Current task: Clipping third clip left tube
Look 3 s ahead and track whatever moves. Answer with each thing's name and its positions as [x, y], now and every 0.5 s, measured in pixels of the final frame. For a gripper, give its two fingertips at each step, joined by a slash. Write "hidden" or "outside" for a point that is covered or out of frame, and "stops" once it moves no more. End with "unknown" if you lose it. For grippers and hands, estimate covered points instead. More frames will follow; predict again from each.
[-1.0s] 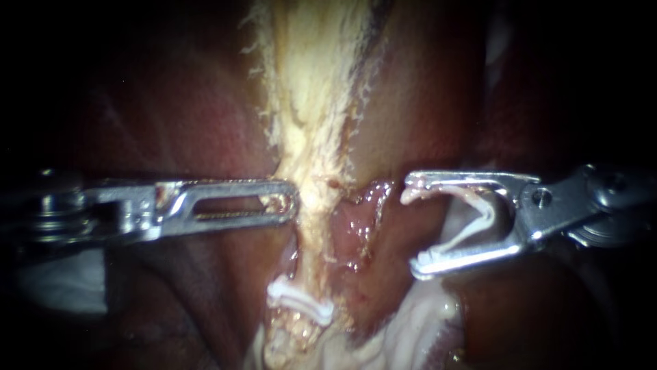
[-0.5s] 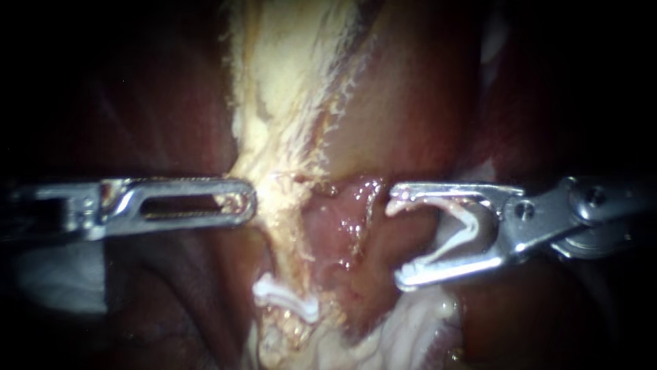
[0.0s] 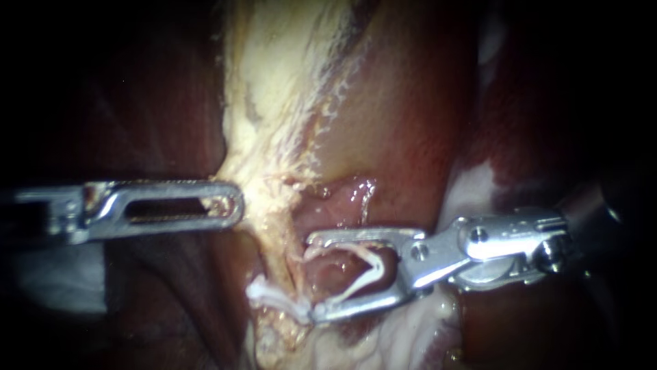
white surgical clip: [346, 275] [309, 280] [281, 285] [266, 308] [257, 286] [265, 257] [269, 242]
white surgical clip: [279, 299] [273, 299] [270, 301] [262, 312] [260, 303] [269, 294] [272, 294]
right gripper: [307, 239]/[312, 316] [278, 245]/[275, 318] [253, 250]/[248, 325] [228, 277]/[237, 353] [214, 257]/[222, 327] [223, 238]/[225, 285] [229, 234]/[227, 253]

